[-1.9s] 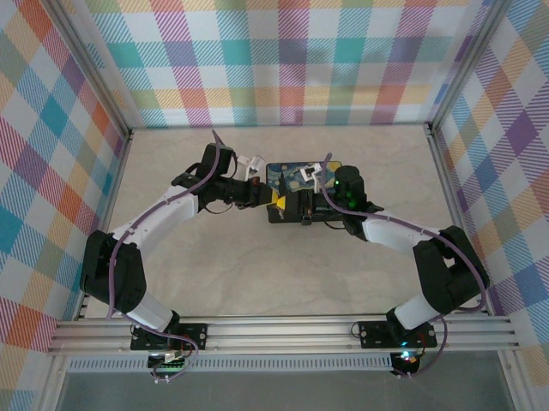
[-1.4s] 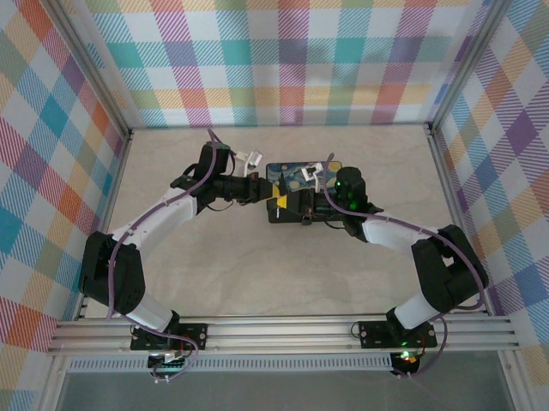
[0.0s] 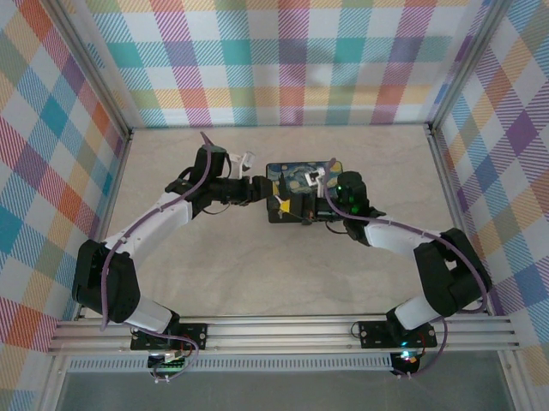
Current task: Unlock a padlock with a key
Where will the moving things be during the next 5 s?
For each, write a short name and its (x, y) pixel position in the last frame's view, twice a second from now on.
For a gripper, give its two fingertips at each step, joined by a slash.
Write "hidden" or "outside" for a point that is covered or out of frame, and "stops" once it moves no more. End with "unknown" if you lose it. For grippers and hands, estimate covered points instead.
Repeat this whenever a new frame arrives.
black box with Starry Night lid: (305, 192) (305, 192) (305, 192) (306, 191) (306, 189) (299, 190) (285, 198) (273, 209) (270, 216) (267, 210) (264, 218)
small black padlock: (306, 219) (306, 219) hidden hidden hidden hidden hidden (269, 227) (272, 226) (270, 217) (265, 226)
silver keys on a ring: (280, 207) (323, 214) (338, 221) (339, 222) (339, 224) (340, 226) (339, 225) (335, 224) (332, 223) stops
robot's left gripper: (267, 192)/(277, 190) (271, 221)/(291, 220) (295, 223)/(315, 224) (299, 220)/(316, 220) (304, 216)/(314, 216) (293, 217)/(302, 218) (274, 219)/(283, 221) (263, 227)/(272, 228) (264, 237)/(274, 235) (267, 220)/(274, 218) (263, 230)/(270, 228)
robot's right gripper: (285, 202)/(285, 202) (327, 213)/(328, 213) (343, 220)/(343, 221) (345, 221)/(346, 221) (345, 222)/(345, 222) (345, 228)/(345, 228) (341, 229)/(342, 229) (340, 226)/(341, 227) (338, 224)/(339, 225) (336, 222)/(337, 222) (334, 222)/(335, 222)

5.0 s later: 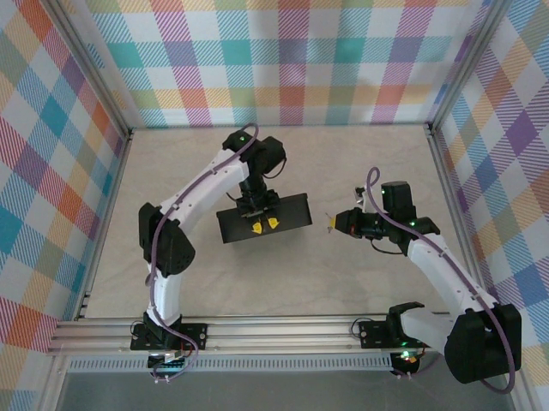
black box with Starry Night lid: (264, 218) (267, 234) (266, 234) (263, 225) (263, 224) (263, 223) (263, 223) (263, 223) (263, 223) (264, 225) (268, 227)
small black padlock: (265, 226) (265, 241) (264, 240) (265, 223) (265, 217) (265, 215) (265, 215) (265, 215) (265, 215) (266, 216) (272, 216)
silver keys on a ring: (329, 223) (328, 224) (328, 225) (328, 225) (316, 231) (290, 239) (273, 240) (272, 231) (276, 229) (287, 218) (297, 201)
robot's left gripper: (262, 230)/(270, 228) (263, 245)/(271, 243) (261, 245)/(271, 243) (260, 234)/(276, 230) (250, 211)/(267, 209) (237, 196)/(255, 195) (239, 185)/(257, 190) (243, 194)/(252, 210) (217, 183)/(232, 193) (223, 202)/(236, 210) (237, 215)/(247, 221)
robot's right gripper: (334, 221)/(335, 222) (333, 223)/(334, 223) (333, 224)/(335, 224) (333, 224)/(334, 224) (331, 224)/(333, 224) (294, 243)/(295, 243) (274, 234)/(275, 235) (274, 227)/(276, 228) (279, 226)/(281, 226) (292, 214)/(293, 215) (299, 197)/(300, 197)

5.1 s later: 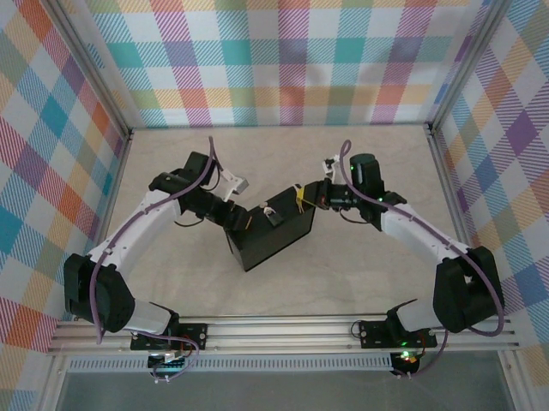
silver keys on a ring: (298, 198) (299, 211) (297, 229) (295, 239) (292, 239) (288, 239) (290, 231) stops
robot's left gripper: (239, 216)/(249, 223) (253, 181)/(258, 199) (277, 199)/(272, 217) (279, 208)/(272, 224) (280, 209)/(272, 225) (282, 211)/(274, 225) (283, 212)/(277, 224) (284, 213)/(278, 224) (284, 213)/(278, 225) (284, 214)/(279, 224) (287, 217)/(282, 225)
robot's right gripper: (301, 192)/(302, 192) (305, 206)/(306, 206) (301, 230)/(302, 231) (300, 238)/(301, 238) (297, 240)/(298, 240) (292, 237)/(294, 238) (295, 227)/(296, 228) (295, 228)/(297, 229) (294, 227)/(296, 228) (293, 225)/(295, 226) (294, 222)/(296, 224)

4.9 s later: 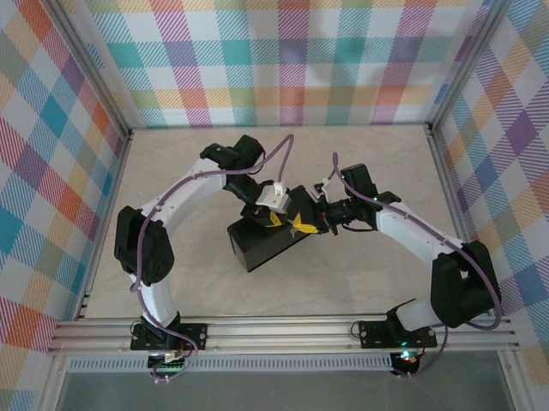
robot's right gripper: (295, 223)/(296, 225) (293, 221)/(294, 222) (295, 217)/(299, 221) (312, 214)/(318, 214) (310, 221)/(318, 214) (302, 223)/(310, 214) (298, 215)/(304, 205) (302, 222)/(307, 213) (300, 219)/(305, 211) (302, 223)/(306, 213) (307, 226)/(310, 217)

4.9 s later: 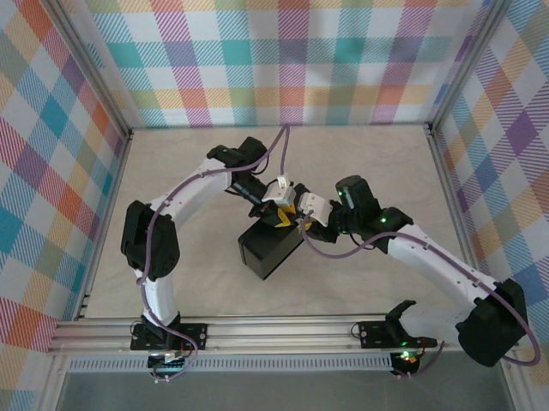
robot's right gripper: (306, 224)/(310, 214) (304, 221)/(306, 215) (299, 220)/(300, 215) (300, 219)/(300, 218) (297, 220)/(298, 219) (303, 221)/(311, 212) (306, 222)/(310, 215) (300, 220)/(304, 212) (298, 217)/(300, 213) (296, 216)/(297, 215) (293, 218)/(294, 218)

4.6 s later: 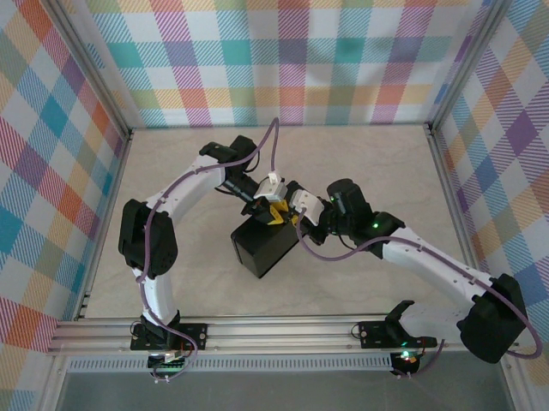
robot's right gripper: (296, 217)/(297, 216) (293, 219)/(293, 219) (294, 218)/(294, 218) (296, 220)/(300, 216) (296, 224)/(301, 215) (294, 219)/(299, 210) (294, 218)/(295, 215) (296, 218)/(298, 216) (300, 220)/(307, 209) (303, 223)/(307, 216) (298, 219)/(299, 217)

